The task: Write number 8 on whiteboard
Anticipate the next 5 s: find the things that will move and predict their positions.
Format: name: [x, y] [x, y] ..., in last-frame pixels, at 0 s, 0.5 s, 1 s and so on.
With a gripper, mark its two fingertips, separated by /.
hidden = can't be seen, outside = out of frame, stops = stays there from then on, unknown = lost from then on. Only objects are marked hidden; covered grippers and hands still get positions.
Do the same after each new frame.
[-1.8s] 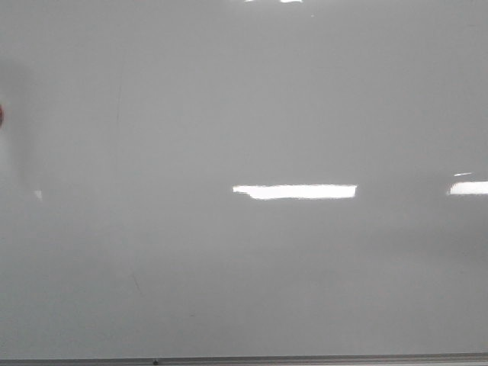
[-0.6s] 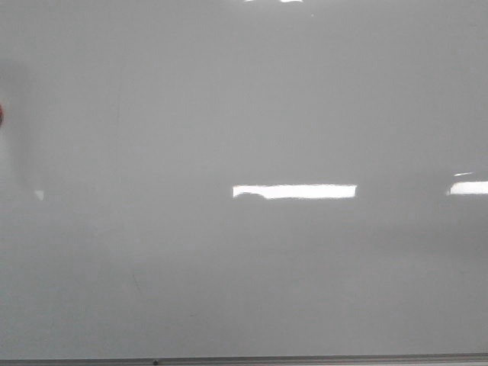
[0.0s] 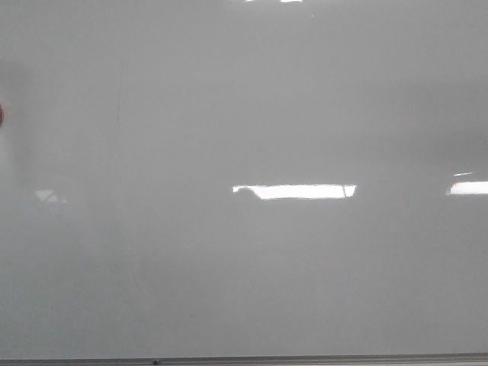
whiteboard marker with red magnet: [1, 115] [1, 115] [1, 115] [1, 115] hidden hidden hidden hidden [59, 62] [188, 119] [211, 131]
robot's left gripper: outside outside outside outside outside outside/[2, 140] outside outside [34, 96]/[38, 99] [150, 158]/[148, 166] [168, 164]/[166, 174]
robot's right gripper: outside outside outside outside outside outside outside outside outside [405, 78]/[400, 64] [251, 113]/[256, 98]

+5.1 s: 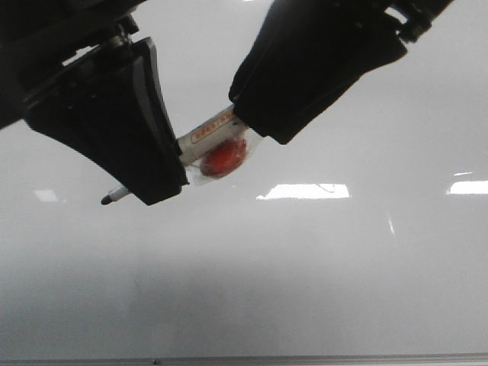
whiteboard marker with red magnet: [213, 131] [223, 126] [306, 75] [390, 23] [354, 42] [385, 144] [373, 75] [355, 20] [358, 11] [356, 17] [350, 24]
robot's left gripper: [168, 164]/[166, 174] [151, 93]/[146, 122] outside/[2, 7] outside/[9, 0] outside/[9, 0] outside/[8, 1] outside/[8, 1] outside/[9, 1] outside [246, 57]/[247, 79] [272, 77]/[279, 99]
robot's right gripper: [250, 109]/[254, 99] [264, 98]/[267, 91] [453, 13]/[470, 16] [417, 5]/[435, 7] [368, 26]/[384, 27] [401, 127]/[417, 126] [383, 69]/[399, 70] outside outside outside outside

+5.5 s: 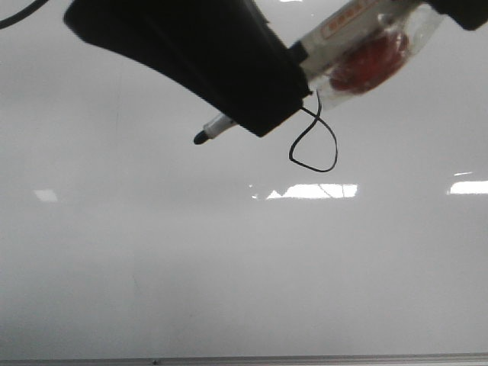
robot's left gripper: [272, 84]/[273, 92] outside outside outside outside outside outside outside stops

